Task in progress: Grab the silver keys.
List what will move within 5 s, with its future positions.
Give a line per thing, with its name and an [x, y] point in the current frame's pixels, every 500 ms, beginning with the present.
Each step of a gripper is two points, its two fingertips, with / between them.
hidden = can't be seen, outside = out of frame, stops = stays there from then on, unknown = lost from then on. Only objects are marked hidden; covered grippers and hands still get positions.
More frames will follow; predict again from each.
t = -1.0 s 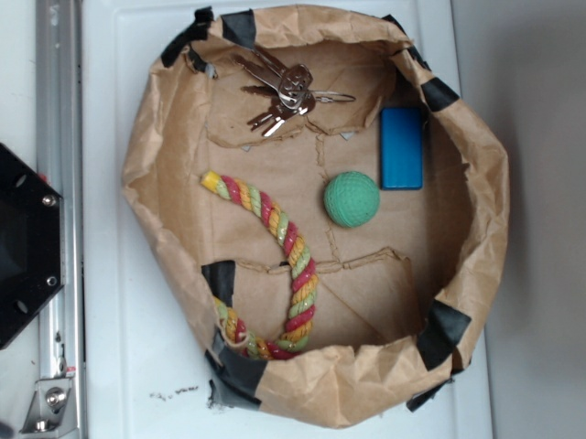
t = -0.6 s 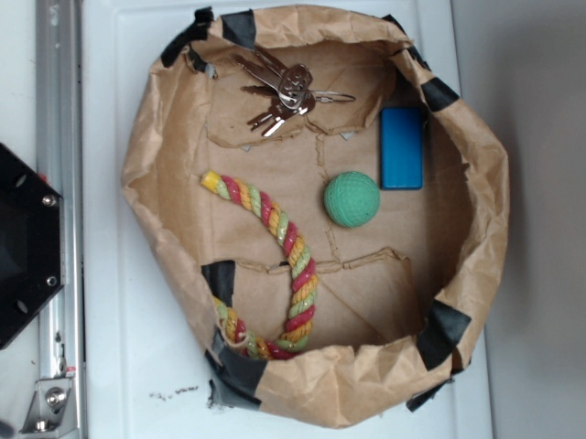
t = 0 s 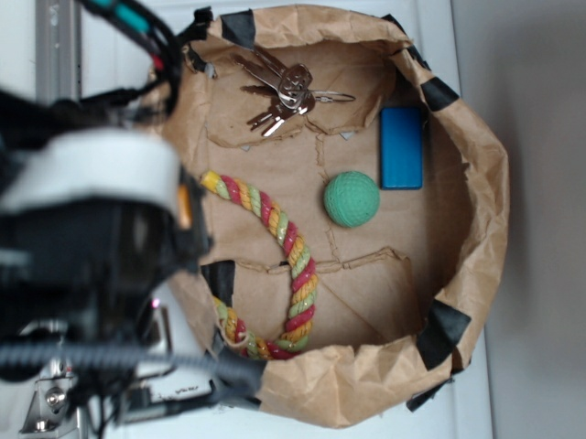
robot's right gripper: [133, 209]/[149, 336] [227, 169]/[241, 277] [378, 190]/[372, 295] [391, 189]/[383, 292] [383, 170]/[377, 269] [347, 124]/[346, 219] [311, 112]/[309, 203] [298, 109]/[291, 201] [306, 111]/[299, 201] [319, 104]/[315, 187] [307, 82]/[306, 166]

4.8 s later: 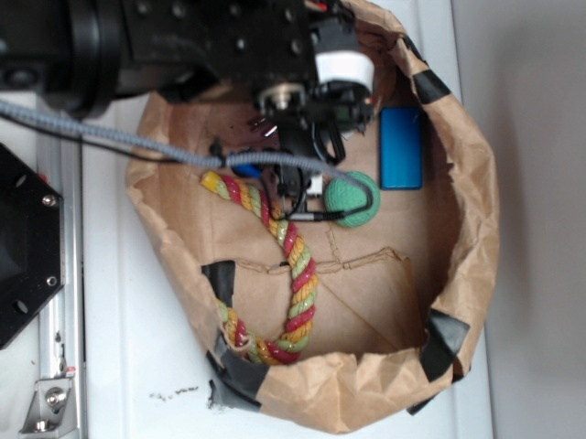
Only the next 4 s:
robot's right gripper: [309, 95]/[307, 179] [312, 72]/[312, 156] [315, 70]/[320, 154] [317, 67]/[325, 148] [325, 86]/[331, 139] [323, 104]/[326, 126] [320, 106]/[322, 128] [300, 125]/[301, 149] [280, 163]/[276, 189]

